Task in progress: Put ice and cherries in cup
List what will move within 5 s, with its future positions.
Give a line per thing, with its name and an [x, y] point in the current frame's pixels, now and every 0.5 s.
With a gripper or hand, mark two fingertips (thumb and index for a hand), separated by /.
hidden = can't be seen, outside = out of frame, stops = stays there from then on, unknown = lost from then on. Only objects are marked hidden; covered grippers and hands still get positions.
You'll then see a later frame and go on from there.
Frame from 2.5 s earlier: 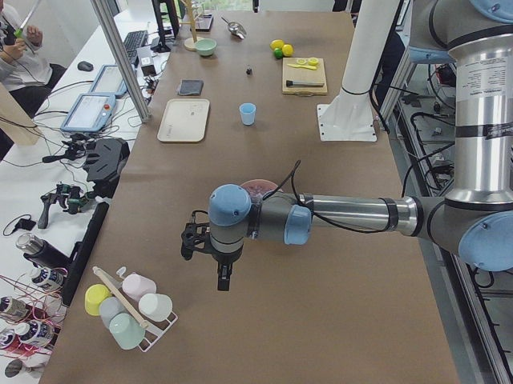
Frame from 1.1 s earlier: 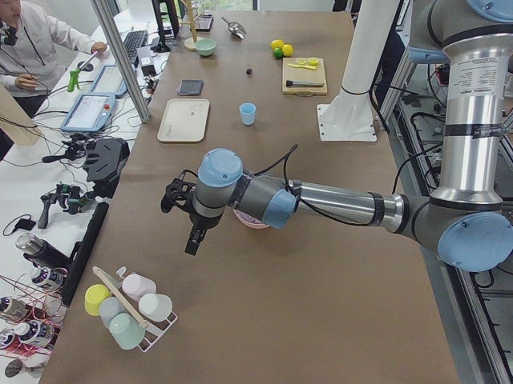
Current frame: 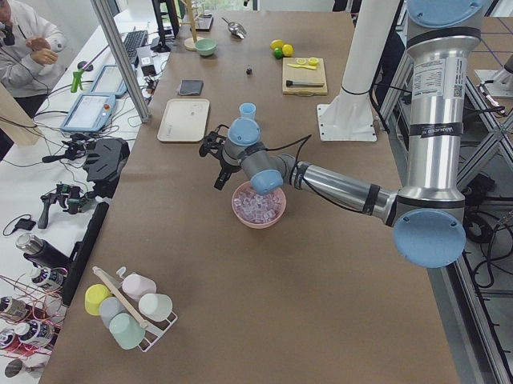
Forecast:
hand on the left: [52, 53]/[57, 57] [54, 56]/[59, 61] [64, 58]/[69, 63] [75, 60]/[81, 64] [80, 60]/[85, 63] stops
hand on the right: [31, 41]/[26, 43] [41, 49]/[36, 52] [54, 52]/[50, 55] [66, 53]/[65, 57] [71, 53]/[69, 57] [82, 49]/[82, 52] [103, 41]/[106, 44] [124, 34]/[131, 36] [131, 32]/[139, 34] [133, 33]/[141, 34] [124, 35]/[132, 36]
robot's left gripper: [219, 187]/[231, 167] [239, 197]/[252, 182] [247, 200]/[258, 190] [253, 200]/[263, 191] [255, 201]/[263, 193] [259, 200]/[263, 196] [257, 182]/[261, 177] [240, 143]/[242, 138] [240, 126]/[241, 121] [245, 113]/[245, 108] [248, 107]/[248, 103]

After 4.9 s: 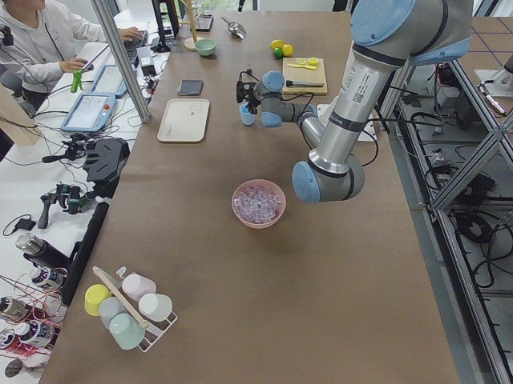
hand on the right: [135, 34]/[143, 34] [90, 41]/[94, 45] [61, 49]/[63, 55] [66, 56]/[66, 60] stops
robot's left gripper: [247, 108]/[247, 103] [250, 108]/[250, 100] [251, 113]/[252, 95] [249, 137]/[255, 119] [251, 175]/[265, 161] [257, 200]/[275, 189] [256, 217]/[274, 208] [255, 222]/[273, 213] [256, 222]/[274, 213] [258, 225]/[271, 218] [258, 223]/[271, 217]

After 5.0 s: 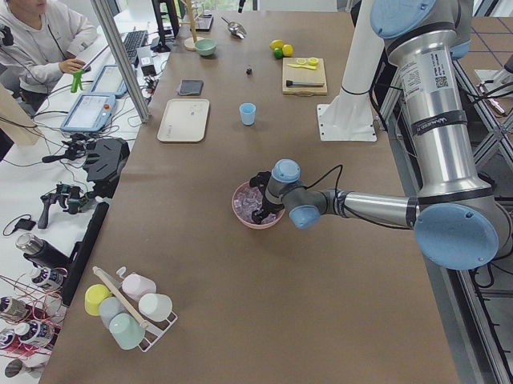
robot's left gripper: [258, 223]/[271, 217] [259, 219]/[272, 212] [254, 213]/[267, 206] [246, 204]/[259, 195] [239, 187]/[251, 177] [232, 156]/[241, 144] [238, 125]/[244, 113] [247, 108]/[250, 96] stops

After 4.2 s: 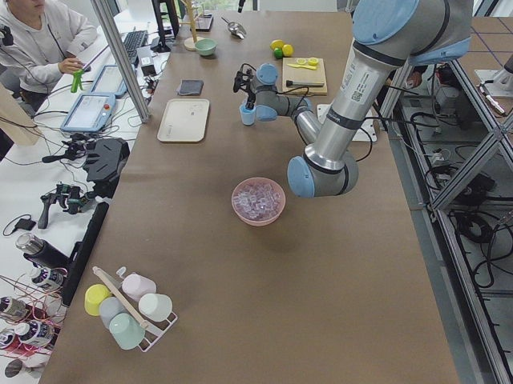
robot's left gripper: [247, 107]/[251, 95] [246, 107]/[250, 95] [246, 109]/[251, 92] [245, 110]/[248, 92] [235, 118]/[241, 102] [205, 149]/[218, 133] [183, 219]/[201, 198] [203, 257]/[219, 231] [208, 263]/[224, 237] stops
robot's right gripper: [240, 15]/[242, 8] [240, 15]/[242, 9] [240, 15]/[242, 9] [239, 15]/[242, 9] [237, 19]/[240, 13] [234, 35]/[238, 29] [236, 52]/[240, 44] [245, 65]/[247, 55] [249, 70]/[250, 61] [250, 70]/[250, 64] [250, 69]/[250, 66]

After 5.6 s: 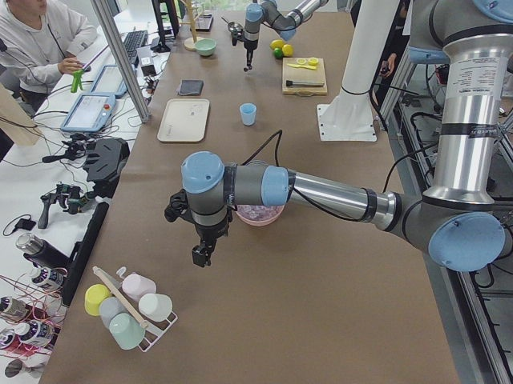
dark cherries: [247, 70] [243, 77] [239, 90] [242, 100] [247, 110] hidden hidden hidden hidden hidden hidden
robot's left gripper: [207, 263]/[224, 237] [207, 263]/[224, 237] [207, 262]/[224, 236] [207, 262]/[224, 236] [210, 264]/[226, 238] [215, 269]/[230, 242] [239, 296]/[247, 266] [242, 297]/[246, 266] [243, 296]/[247, 266] [242, 295]/[245, 265] [240, 293]/[244, 263]
robot's right gripper: [249, 68]/[249, 68] [243, 75]/[243, 75] [239, 89]/[239, 89] [242, 98]/[242, 98] [245, 103]/[247, 101] [247, 100]/[254, 92] [241, 77]/[245, 67] [232, 43]/[233, 34] [241, 16]/[240, 8] [260, 12]/[262, 4] [262, 7]/outside

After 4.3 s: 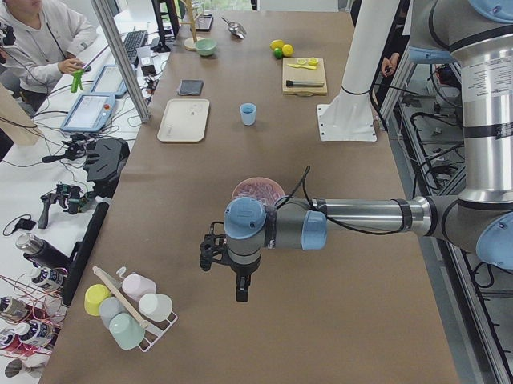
hand on the left: [78, 60]/[84, 64] [78, 60]/[84, 64] [77, 60]/[84, 64] [71, 53]/[77, 56] [66, 47]/[70, 50] [63, 48]/[69, 51] [62, 49]/[68, 53] [68, 53]/[74, 57] [73, 56]/[80, 61] [77, 59]/[84, 63] [78, 60]/[84, 64]

